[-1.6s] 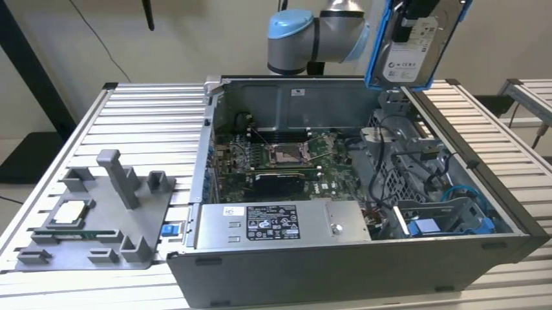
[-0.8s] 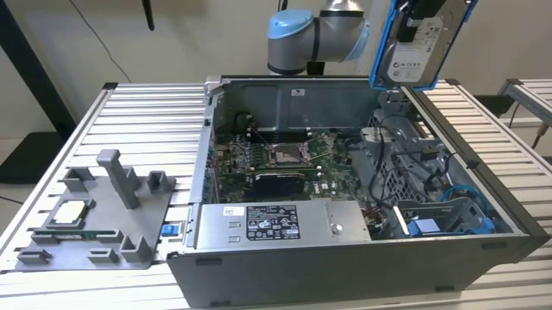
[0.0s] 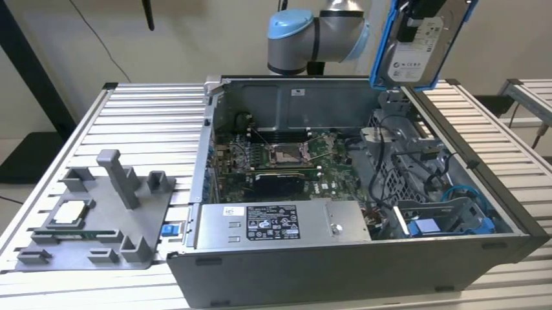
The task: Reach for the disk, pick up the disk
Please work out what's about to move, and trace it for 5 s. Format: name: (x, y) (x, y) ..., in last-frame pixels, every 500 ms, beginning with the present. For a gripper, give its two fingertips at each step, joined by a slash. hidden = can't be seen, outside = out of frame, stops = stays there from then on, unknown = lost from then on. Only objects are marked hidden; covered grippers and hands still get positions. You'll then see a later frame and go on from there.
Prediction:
hard disk in blue caddy: (419, 35) (420, 33) (421, 30) (422, 27) (422, 25) (423, 25) (425, 27) (426, 28) (428, 29) (430, 31) (433, 34)
gripper: (401, 37)/(401, 37) (402, 34)/(402, 34) (405, 26)/(405, 26) (406, 23)/(406, 23) (406, 23)/(406, 23) (406, 23)/(406, 23) (408, 25)/(408, 25) (410, 26)/(410, 26) (412, 28)/(412, 28) (413, 29)/(413, 29) (416, 31)/(416, 31)

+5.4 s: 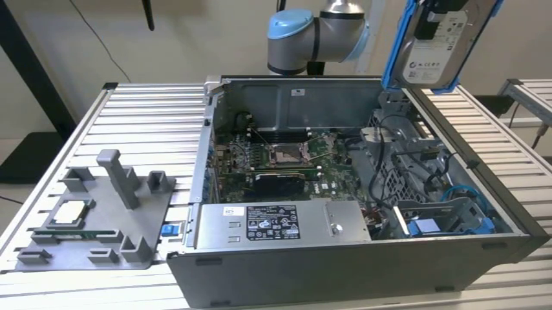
hard disk in blue caddy: (437, 36) (441, 39) (445, 43) (449, 46) (454, 51) (459, 55) (464, 59) (469, 64) (473, 69) (476, 73) (478, 77)
gripper: (419, 34)/(419, 34) (423, 38)/(423, 38) (426, 41)/(426, 41) (429, 44)/(429, 44) (433, 47)/(433, 47) (438, 52)/(438, 52) (442, 56)/(442, 56) (447, 60)/(447, 60) (452, 65)/(452, 65) (454, 69)/(454, 69) (455, 73)/(455, 73)

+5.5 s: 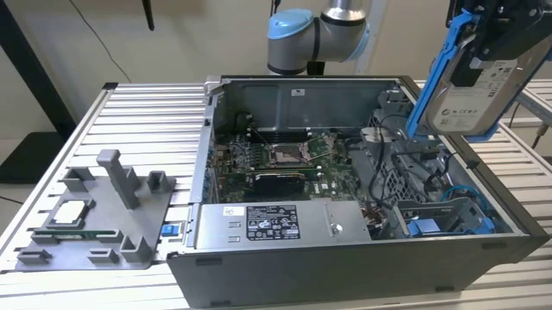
hard disk in blue caddy: (480, 81) (485, 88) (491, 96) (495, 102) (496, 104) (495, 111) (493, 120) (490, 133) (488, 141) (486, 149) (481, 156)
gripper: (456, 78)/(456, 78) (458, 83)/(458, 83) (466, 92)/(466, 92) (471, 97)/(471, 97) (471, 98)/(471, 98) (472, 103)/(472, 103) (471, 113)/(471, 113) (469, 124)/(469, 124) (468, 134)/(468, 134) (465, 143)/(465, 143) (462, 150)/(462, 150)

